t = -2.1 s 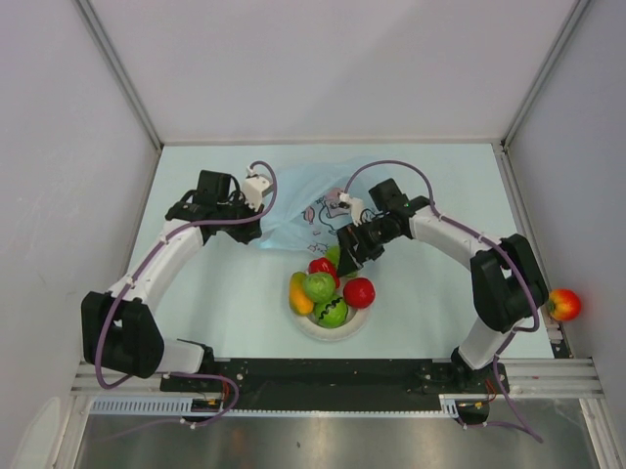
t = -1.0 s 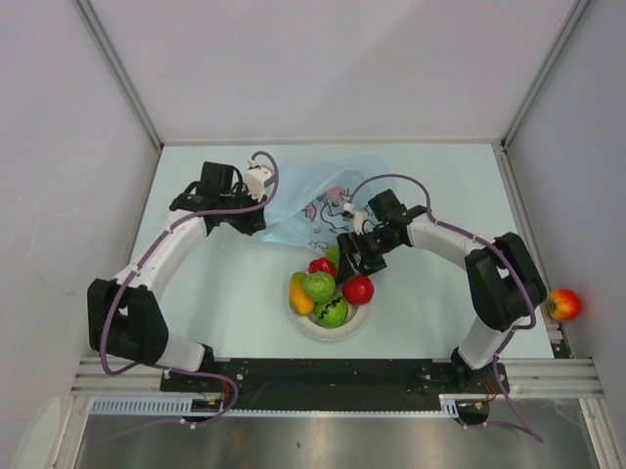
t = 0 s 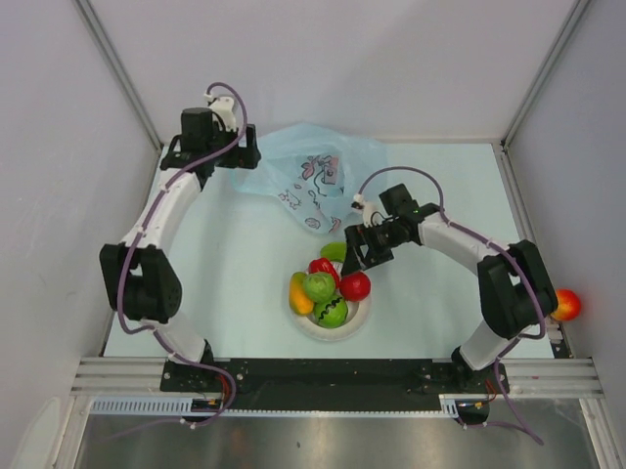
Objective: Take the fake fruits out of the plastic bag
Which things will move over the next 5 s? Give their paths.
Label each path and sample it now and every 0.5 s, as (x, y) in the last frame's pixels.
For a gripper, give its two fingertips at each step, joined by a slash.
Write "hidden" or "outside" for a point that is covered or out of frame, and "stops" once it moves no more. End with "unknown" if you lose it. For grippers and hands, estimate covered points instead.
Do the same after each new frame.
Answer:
green starfruit: (337, 252) (337, 252) (335, 250) (305, 235) (295, 234) (296, 233) (297, 233) (293, 229) (304, 267) (316, 312) (323, 318)
robot's left gripper: (229, 152)/(260, 155) (222, 145)/(254, 156) (225, 172)/(256, 183) (222, 172)/(253, 185) (251, 213)/(274, 229) (274, 216)/(290, 234) (297, 223)/(303, 230) (291, 227)/(291, 227) (296, 237)/(296, 237) (316, 306)/(316, 306) (316, 327)/(316, 327)
robot's right gripper: (343, 273)/(362, 267) (347, 254)/(364, 240) (336, 265)/(346, 248) (344, 249)/(346, 244) (349, 219)/(367, 204) (375, 205)/(397, 194) (378, 208)/(402, 197) (380, 213)/(403, 201) (390, 209)/(415, 198) (401, 219)/(427, 208) (406, 224)/(433, 213)

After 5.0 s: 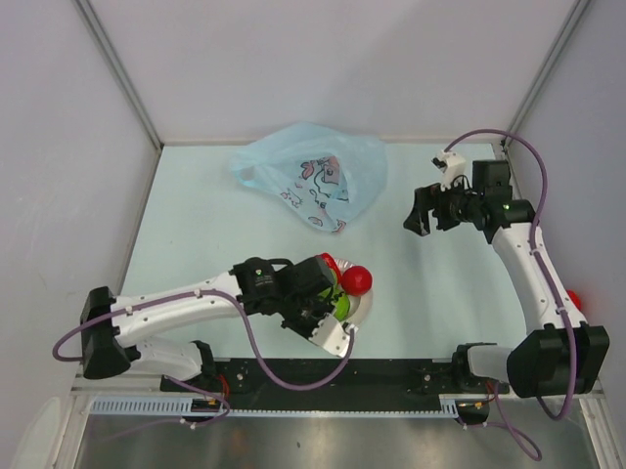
robot's left gripper: (317, 327)/(317, 327) (322, 324)/(322, 324) (328, 314)/(320, 328) (331, 298)/(318, 325) (324, 236)/(324, 272) (319, 228)/(322, 264) (310, 220)/(315, 255) (307, 219)/(313, 254) stops
robot's right gripper: (406, 224)/(432, 213) (412, 225)/(439, 218) (413, 227)/(439, 221) (441, 249)/(472, 239) (527, 290)/(561, 275) (548, 300)/(574, 284) (553, 298)/(555, 297) (539, 326)/(557, 298) (559, 327)/(574, 298) (562, 320)/(568, 304) (554, 327)/(564, 301)

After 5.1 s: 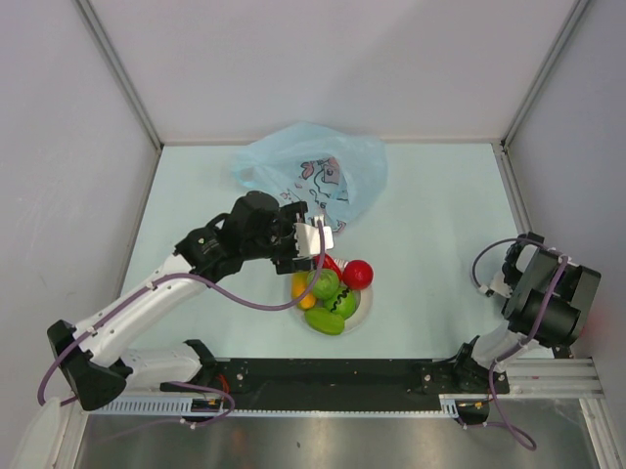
orange-red tomato: hidden hidden hidden (383, 294) (367, 315) (365, 311) stops
robot's left gripper: (302, 220)/(308, 255) (300, 219)/(306, 254) (291, 216)/(301, 250) (262, 217)/(281, 247) (253, 214)/(274, 242) (252, 214)/(273, 242) (255, 216)/(275, 244) (257, 217)/(277, 245) (243, 209)/(269, 233) (210, 219)/(241, 233) (198, 219)/(232, 228)
robot's right gripper: (555, 331)/(565, 305) (564, 325)/(570, 312) (479, 256)/(485, 238) (390, 310)/(393, 292) (377, 323)/(378, 305) (376, 317)/(380, 300) (375, 324)/(380, 298) (377, 327)/(383, 296) (416, 282)/(438, 254) (454, 236)/(490, 233) (441, 227)/(476, 224)

